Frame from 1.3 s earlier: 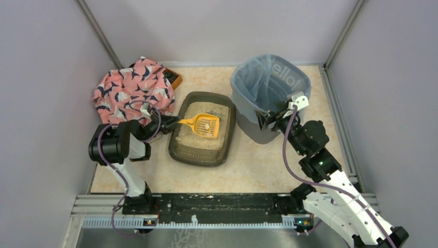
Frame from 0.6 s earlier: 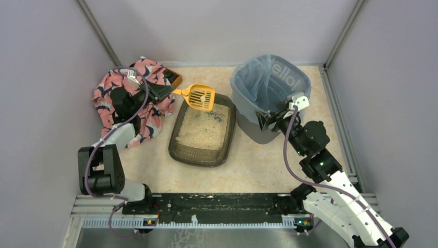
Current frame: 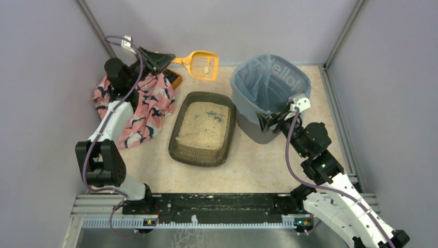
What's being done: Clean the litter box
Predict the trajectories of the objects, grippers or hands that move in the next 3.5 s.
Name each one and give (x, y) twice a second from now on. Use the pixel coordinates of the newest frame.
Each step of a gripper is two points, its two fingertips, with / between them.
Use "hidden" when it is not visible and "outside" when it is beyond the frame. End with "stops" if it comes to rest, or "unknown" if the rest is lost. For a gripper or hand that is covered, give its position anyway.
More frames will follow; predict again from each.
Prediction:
yellow slotted litter scoop: (193, 65) (232, 51) (250, 73) (232, 61) (193, 75) (199, 113) (202, 123) (201, 127)
small pale litter clump: (206, 69) (241, 58) hidden hidden hidden hidden hidden hidden
robot's left gripper: (174, 56)/(174, 54) (217, 35)/(217, 35) (240, 70)/(241, 72) (231, 42)/(232, 45) (176, 71)/(178, 71) (183, 112)/(188, 109) (176, 114)/(188, 108) (164, 120)/(179, 112)

